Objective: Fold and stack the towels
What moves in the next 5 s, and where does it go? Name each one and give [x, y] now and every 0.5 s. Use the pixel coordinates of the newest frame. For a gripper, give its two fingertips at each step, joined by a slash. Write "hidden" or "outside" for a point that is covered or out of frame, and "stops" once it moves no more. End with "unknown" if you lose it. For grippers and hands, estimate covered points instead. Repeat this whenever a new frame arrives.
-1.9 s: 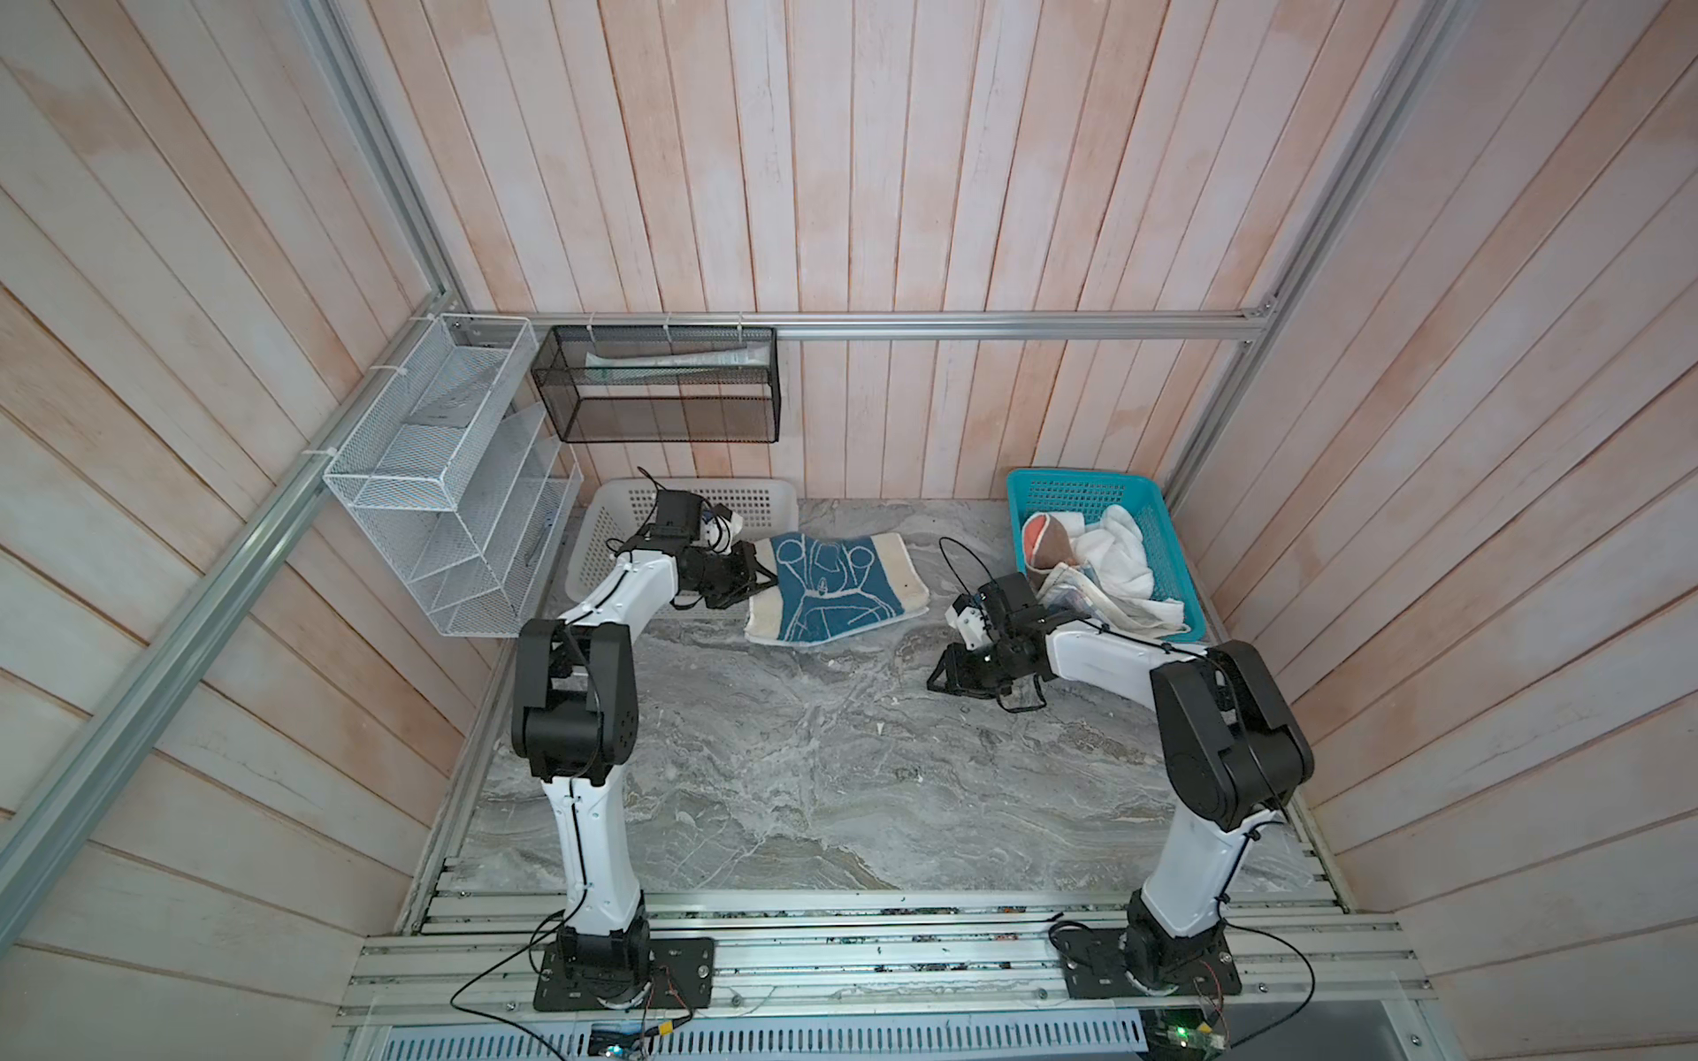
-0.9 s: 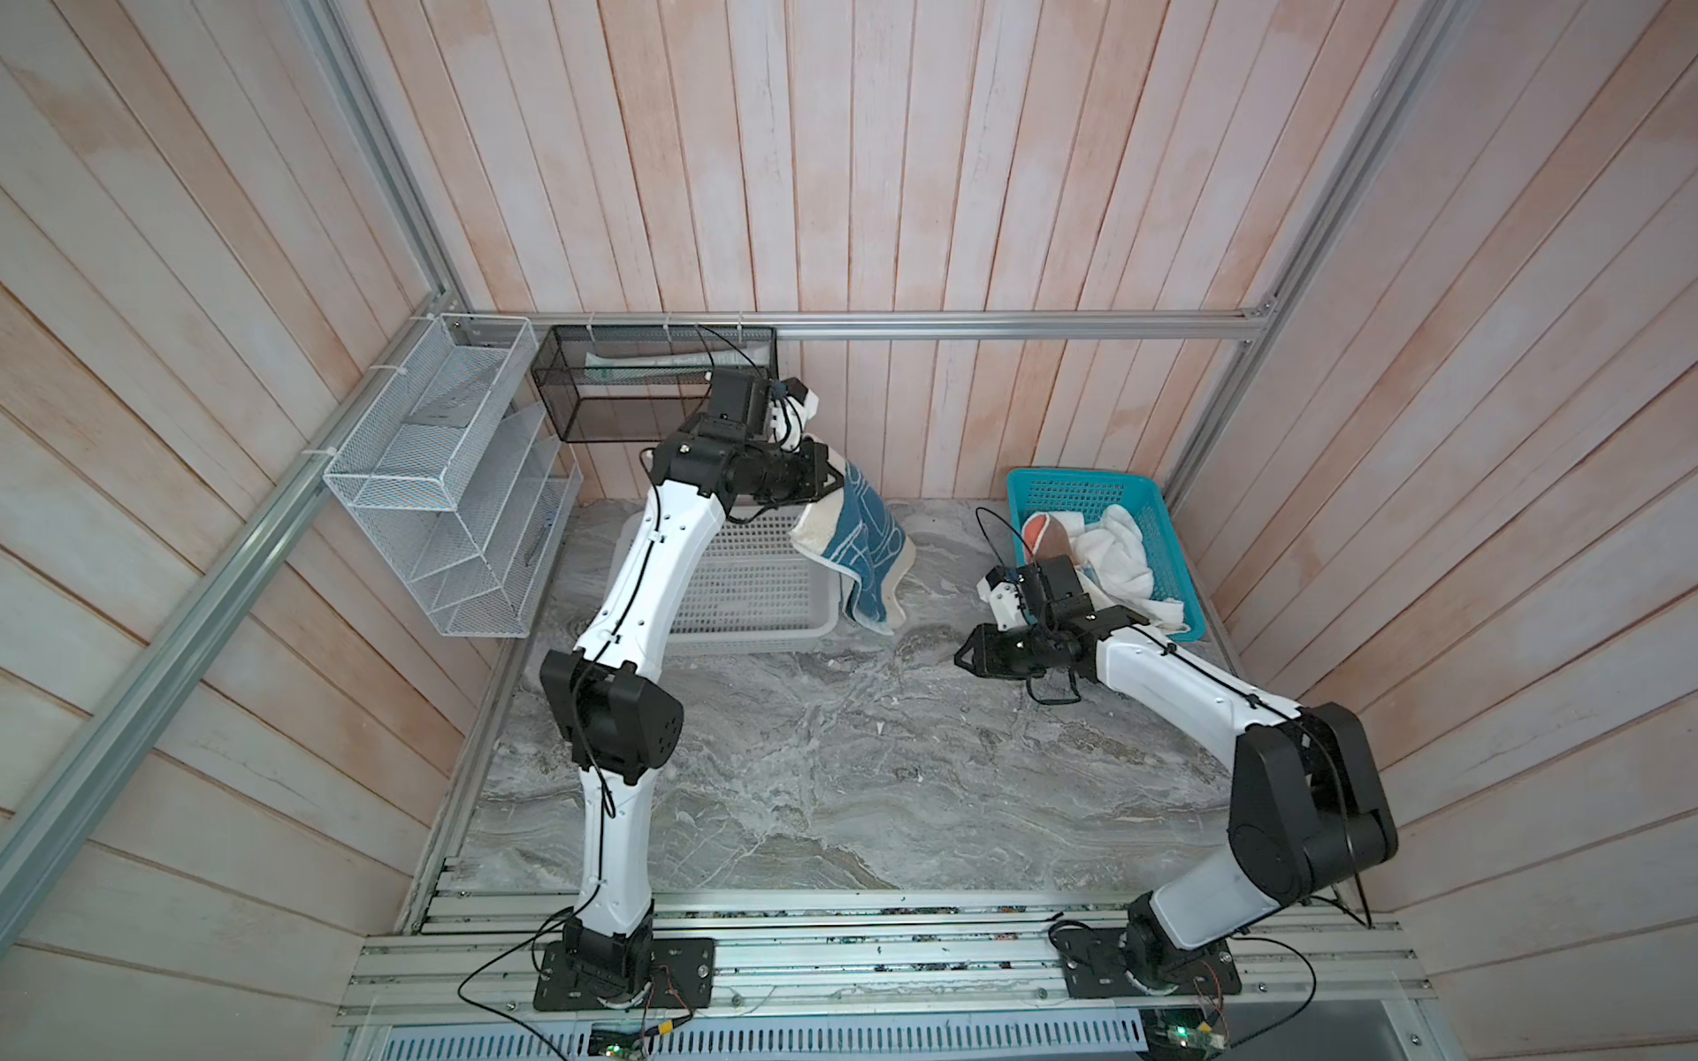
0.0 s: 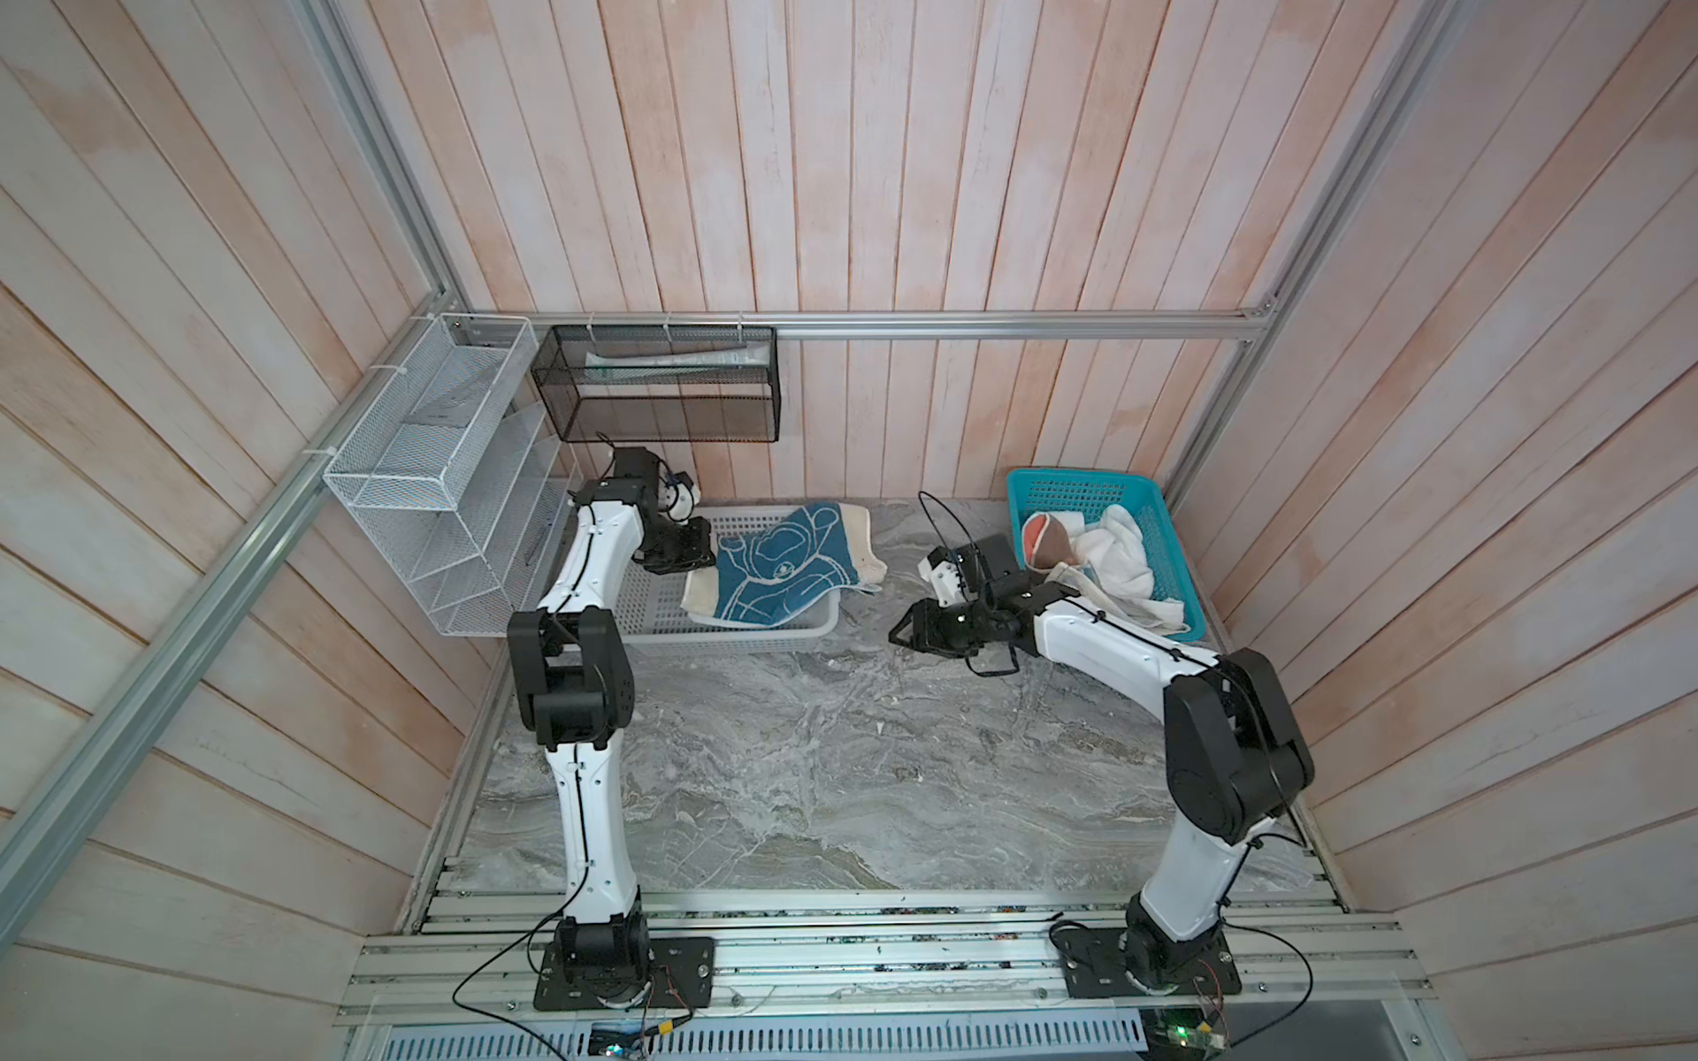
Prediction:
blue patterned towel: [783, 565] [785, 570] [780, 565] [767, 562] [752, 572] [736, 581] [725, 587] [727, 577] [699, 571] stops
white plastic basket: [722, 573] [719, 573] [711, 578] [724, 578] [724, 578] [724, 578] [724, 576] [724, 567] [695, 563] stops
left gripper: [716, 557]/[714, 565] [722, 584]/[719, 592] [719, 570]/[716, 578] [695, 562]/[692, 573] [697, 557]/[694, 567] [699, 551]/[696, 562] [715, 550]/[711, 561] [785, 569]/[780, 580] [767, 562]/[761, 573] [772, 532]/[768, 543] [800, 542]/[798, 551]
right gripper: [891, 639]/[889, 631] [833, 613]/[830, 605] [825, 610]/[823, 602] [833, 607]/[831, 599] [858, 579]/[855, 571] [882, 551]/[880, 543] [930, 537]/[927, 529] [1068, 585]/[1066, 575] [1077, 603]/[1074, 592] [1080, 622]/[1078, 611] [1093, 517]/[1093, 505]

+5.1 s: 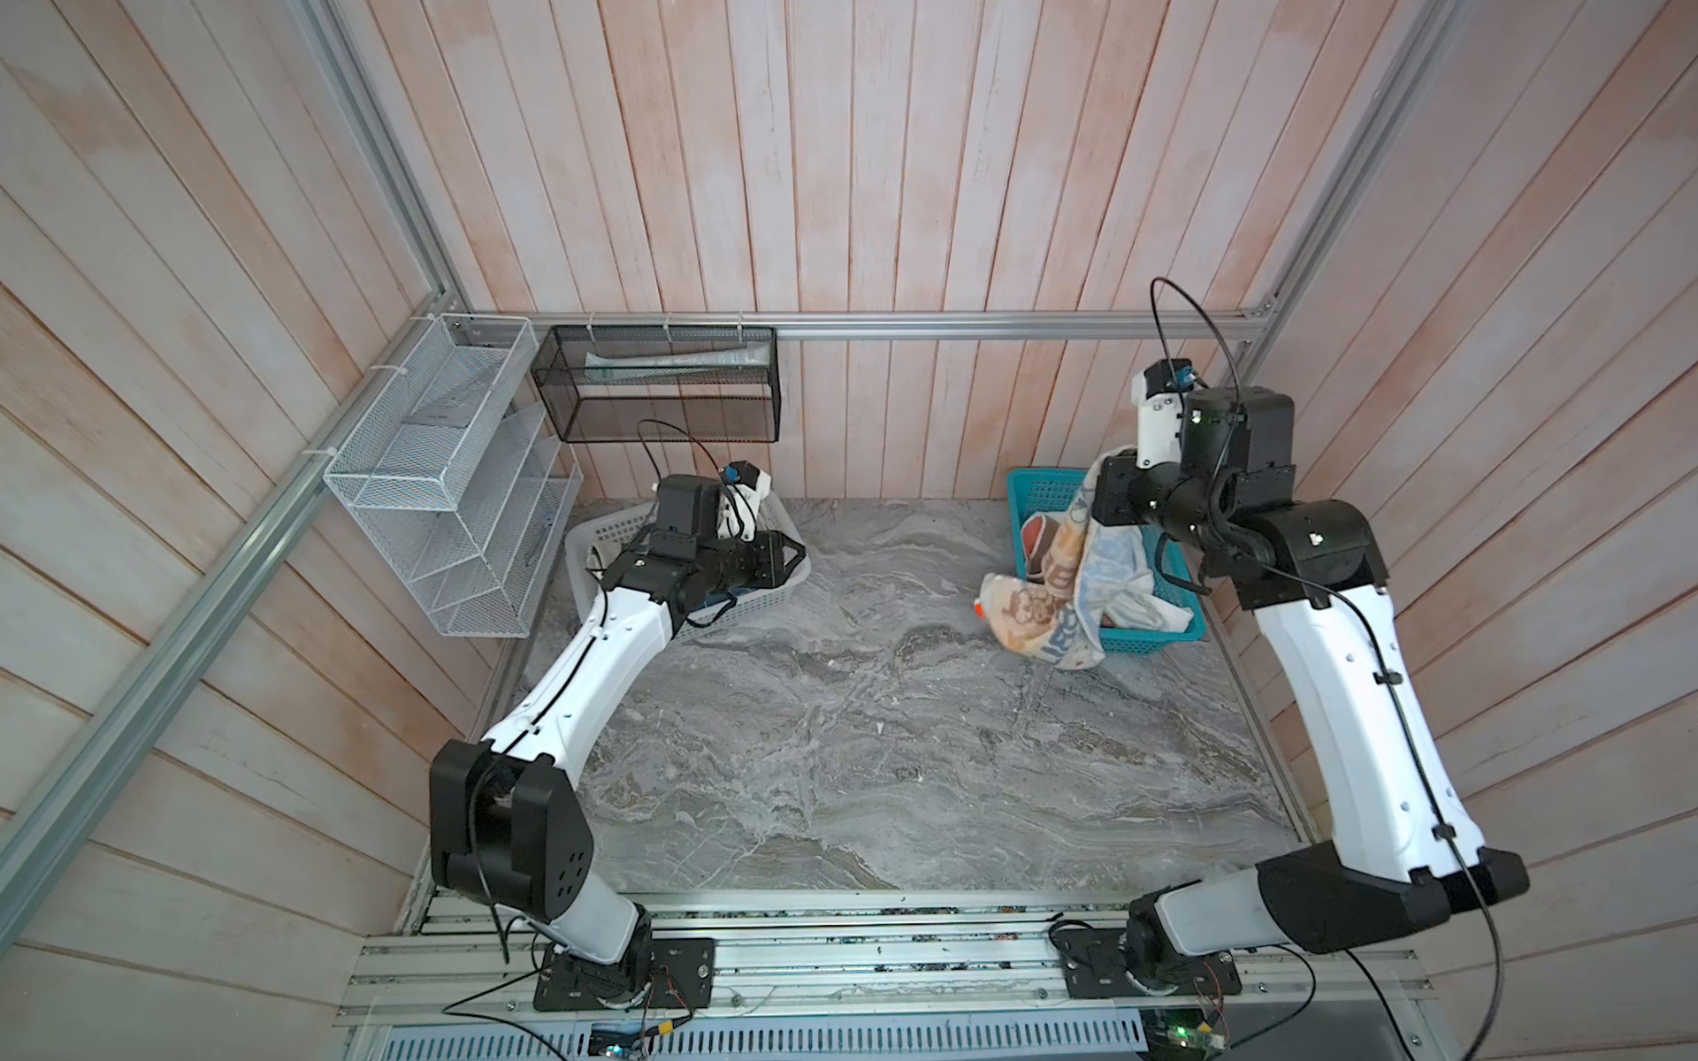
multicolored rabbit towel: [1064, 584] [873, 599] [841, 703] [843, 703] [843, 702] [841, 698] [840, 699] [838, 705] [834, 708] [837, 693] [867, 604]
left gripper: [807, 546]/[804, 554] [788, 562]/[785, 570] [772, 666]/[769, 676] [782, 679]/[779, 688] [787, 678]/[784, 686] [783, 657]/[781, 665] [779, 673]/[777, 682] [775, 699]/[773, 709] [772, 714]/[769, 723] [765, 699]/[763, 707] [744, 559]/[744, 566]
right gripper: [1096, 491]/[1096, 477] [881, 496]/[878, 488] [929, 732]/[926, 721] [914, 696]/[911, 687] [903, 670]/[901, 662] [900, 660]/[897, 652] [915, 686]/[912, 678] [911, 704]/[909, 696] [891, 687]/[889, 679] [889, 657]/[887, 649] [957, 571]/[955, 563]

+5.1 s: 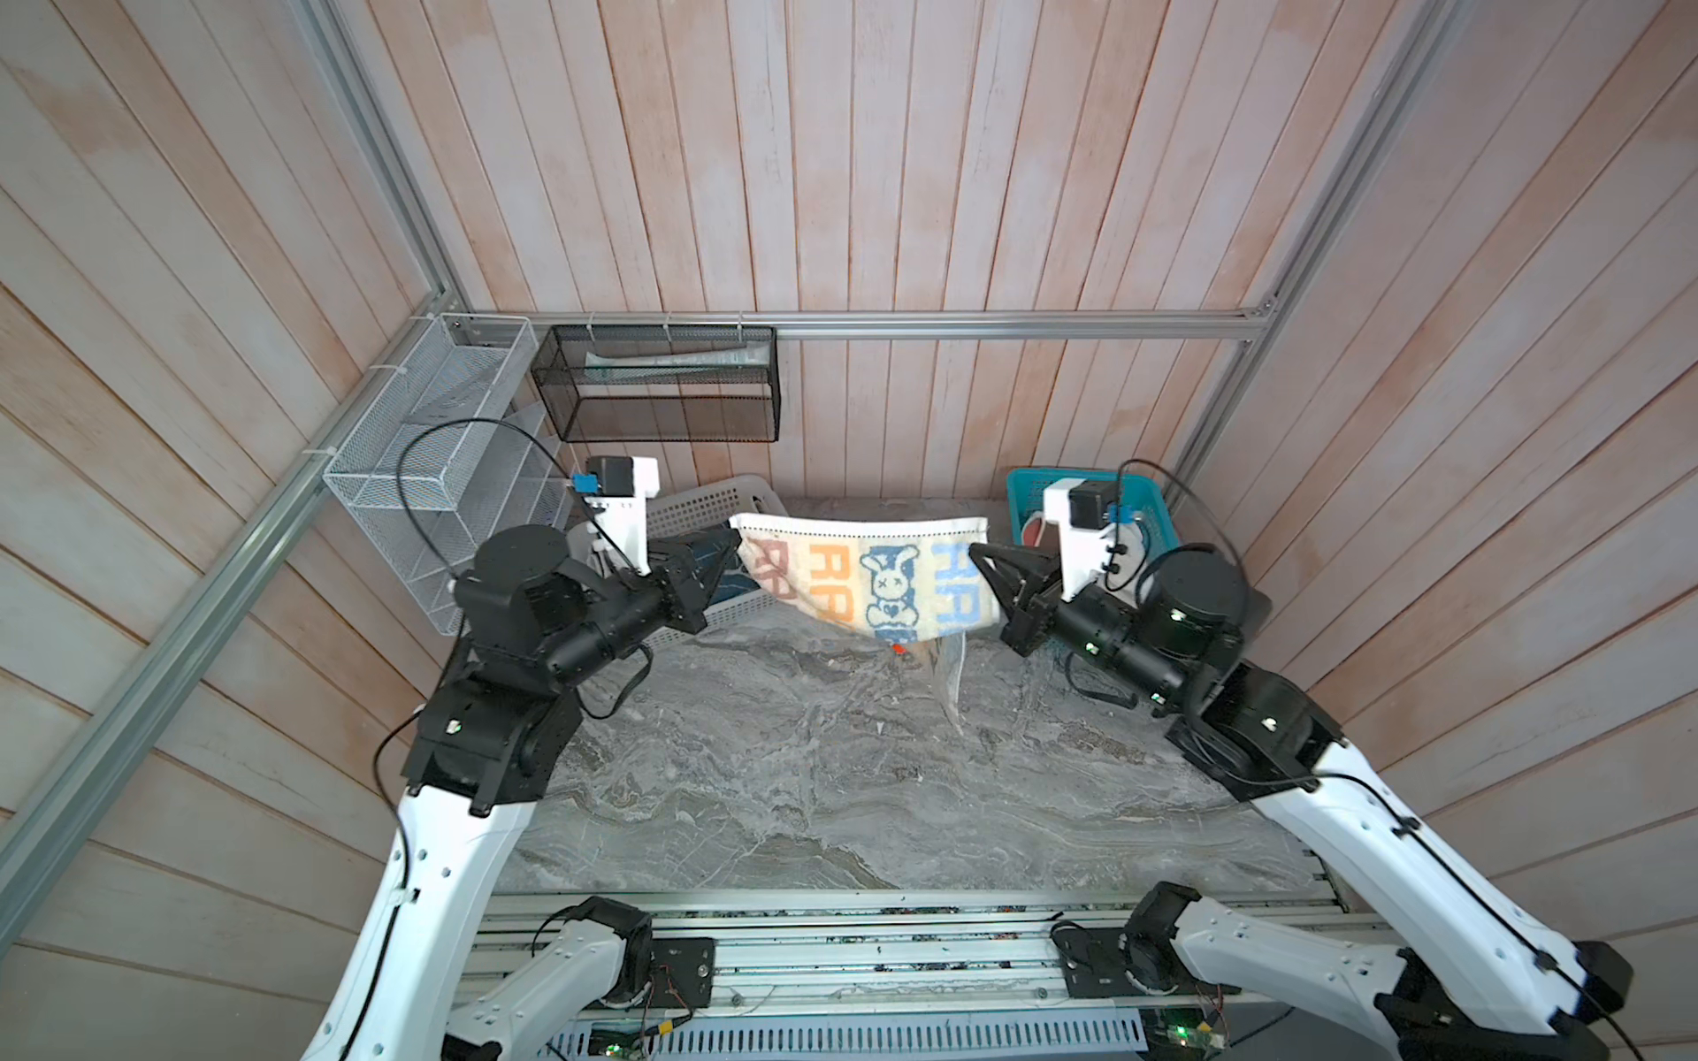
multicolored rabbit towel: [873, 586] [1004, 678] [1048, 814] [1051, 809] [1051, 809] [1051, 806] [1024, 731] [990, 626] [967, 673] [913, 697] [888, 694]
left gripper: [740, 530]/[740, 538] [708, 531]/[703, 543] [847, 717]/[844, 725] [975, 776]/[973, 784] [1008, 790]/[1006, 798] [995, 785]/[992, 793] [918, 662]/[916, 670] [862, 568]/[860, 576] [848, 530]/[846, 538] [827, 522]/[825, 530] [809, 585]/[807, 593]
right gripper: [971, 554]/[968, 546] [1085, 544]/[1087, 534] [981, 702]/[978, 692] [1012, 681]/[1009, 673] [1019, 676]/[1016, 668] [1024, 674]/[1022, 666] [1067, 617]/[1066, 608] [1114, 552]/[1117, 541] [1118, 559]/[1120, 549] [1019, 559]/[1020, 551] [967, 612]/[967, 604]

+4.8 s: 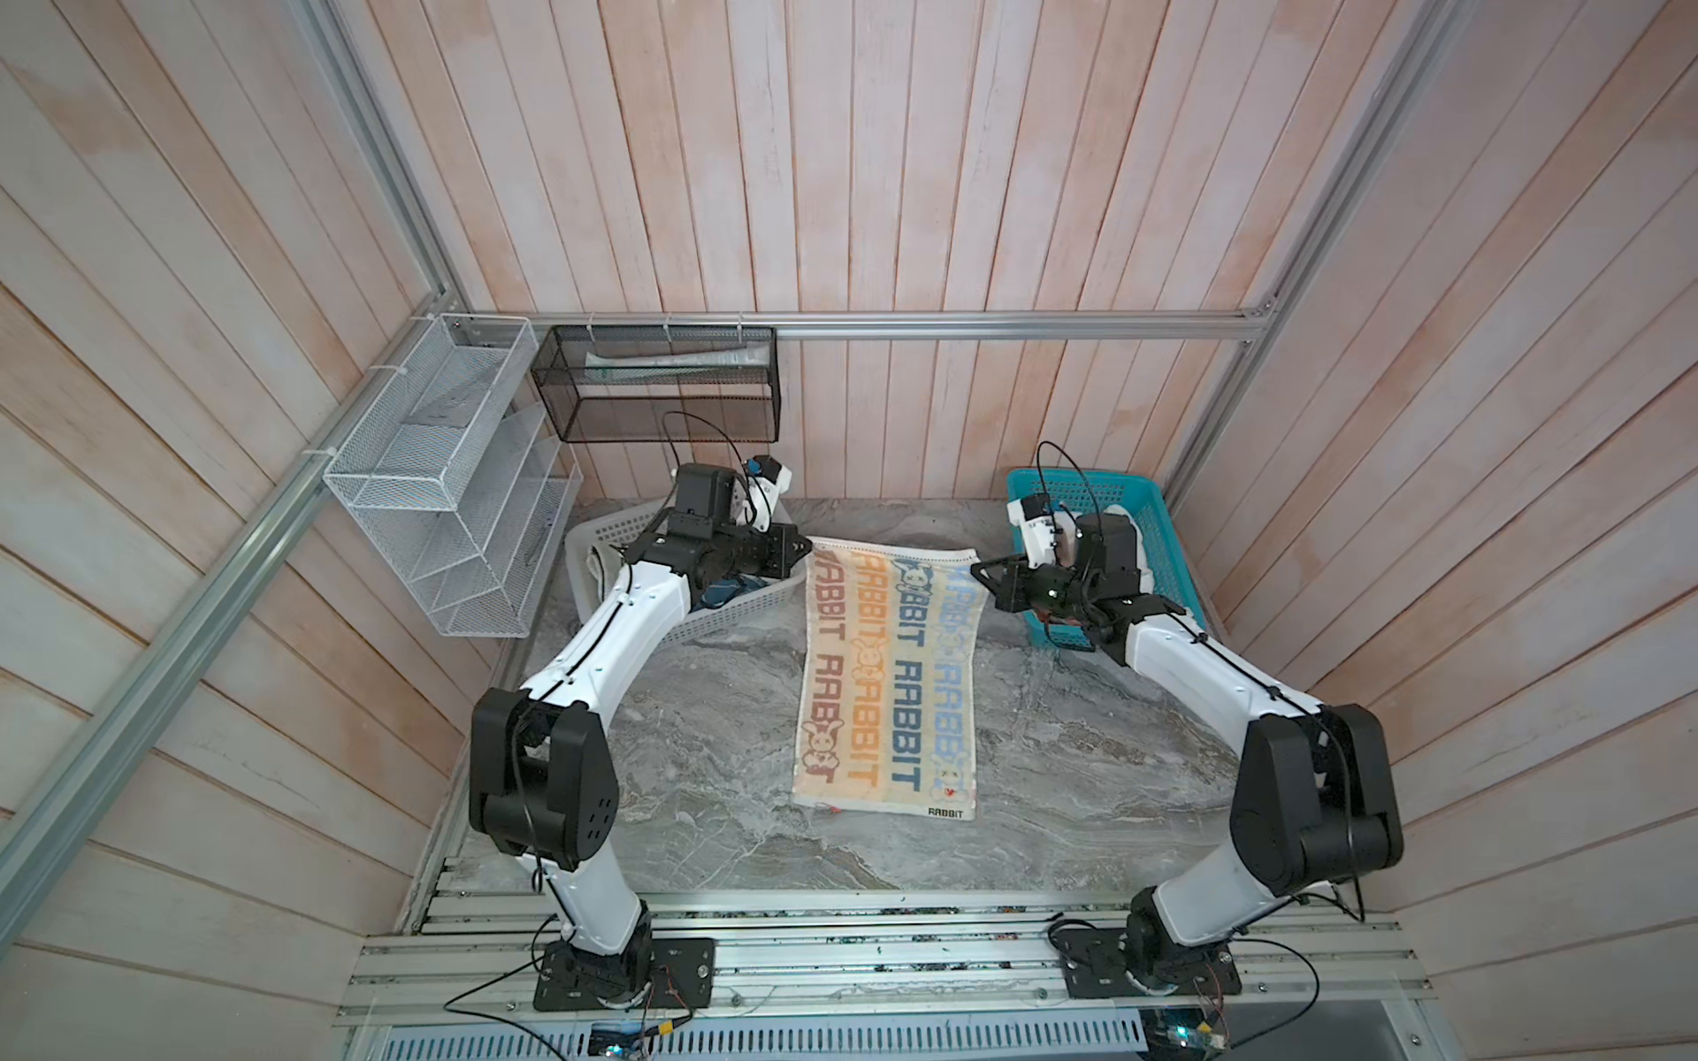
multicolored rabbit towel: [889, 676] [886, 721] [886, 723] [886, 724] [886, 724] [889, 721] [897, 716] stops
left gripper: [815, 541]/[812, 549] [801, 650]/[799, 658] [799, 693]/[797, 701] [837, 694]/[833, 705] [910, 690]/[905, 703] [918, 769]/[902, 798] [862, 759]/[849, 793] [845, 753]/[838, 768] stops
right gripper: [971, 573]/[971, 565] [960, 671]/[960, 663] [974, 698]/[972, 690] [950, 690]/[949, 682] [899, 671]/[897, 663] [894, 668]/[891, 660] [899, 668]/[897, 660] [926, 689]/[923, 681] [954, 710]/[951, 702] [981, 738]/[978, 730] [992, 753]/[990, 745]

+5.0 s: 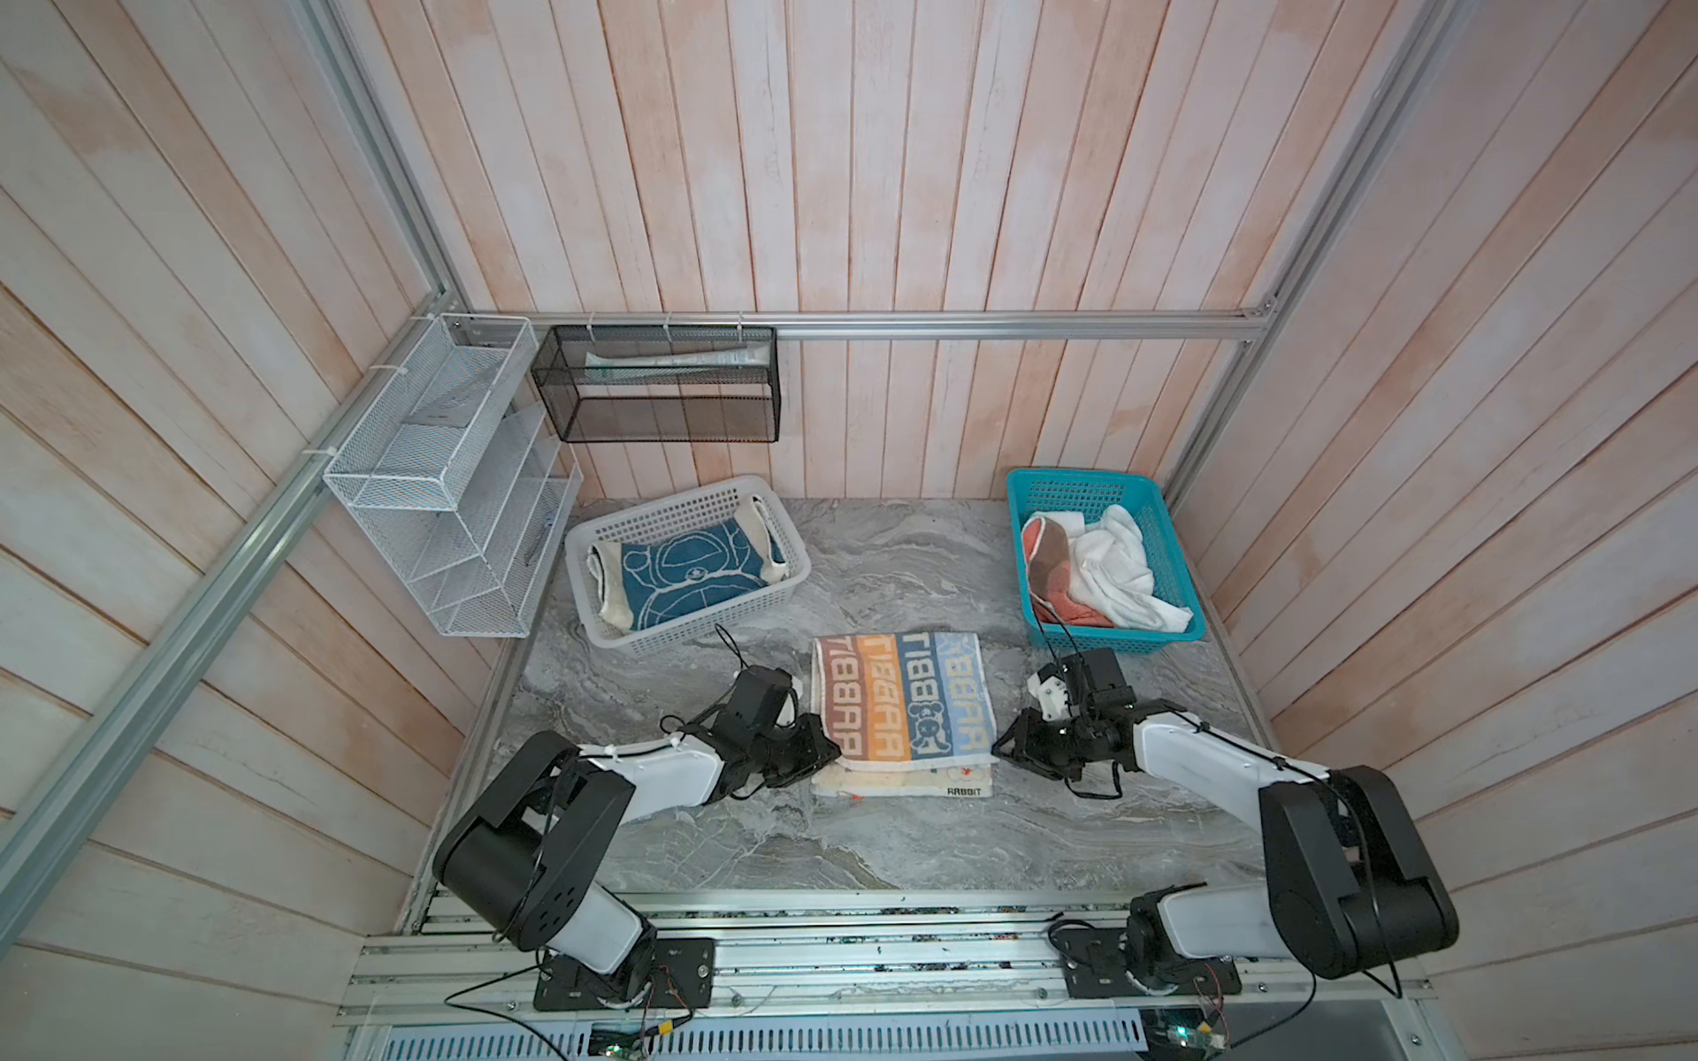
left gripper: [841, 748]/[838, 756] [845, 735]/[843, 743] [836, 705]/[833, 712] [816, 772]/[814, 780] [820, 747]/[815, 758] [810, 659]/[807, 667] [814, 651]/[811, 659] [815, 635]/[812, 643] [810, 703]/[808, 711] [802, 733]/[800, 743] [815, 745]/[812, 753]
right gripper: [992, 753]/[990, 745] [992, 740]/[990, 732] [992, 718]/[990, 710] [990, 777]/[988, 769] [978, 738]/[976, 730] [955, 667]/[952, 659] [953, 659]/[950, 651] [957, 639]/[954, 631] [968, 708]/[966, 700] [974, 742]/[972, 734] [972, 751]/[969, 743]

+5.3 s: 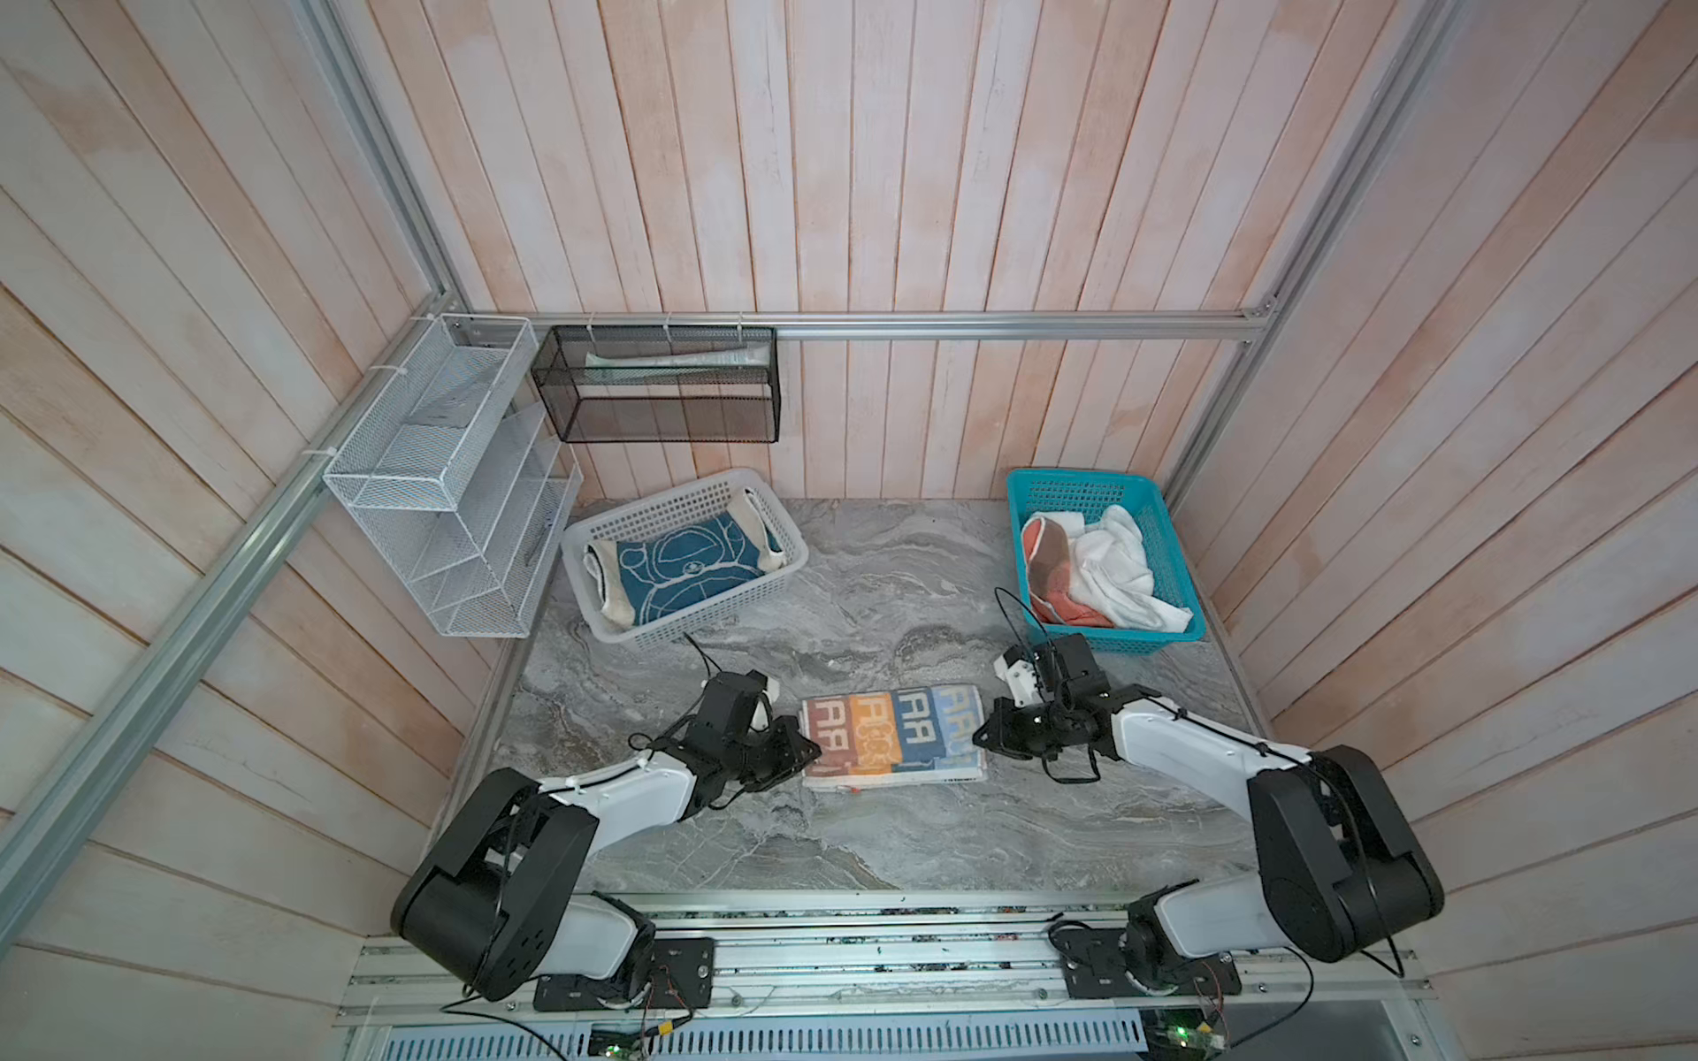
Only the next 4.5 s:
multicolored rabbit towel: [894, 735] [894, 737] [894, 739] [894, 737] [860, 633] [792, 533] [735, 530] [703, 557] stops
left gripper: [820, 748]/[817, 756] [820, 737]/[808, 755] [820, 726]/[798, 754] [835, 720]/[822, 739] [843, 611]/[841, 619] [777, 515]/[775, 523] [696, 523]/[694, 530] [666, 549]/[663, 557] [653, 517]/[653, 528] [836, 549]/[833, 560]
right gripper: [974, 743]/[971, 735] [963, 738]/[960, 730] [952, 734]/[950, 726] [939, 735]/[936, 727] [933, 718]/[930, 710] [931, 707]/[929, 699] [929, 710]/[926, 703] [929, 703]/[926, 695] [987, 605]/[984, 597] [1045, 599]/[1043, 592]

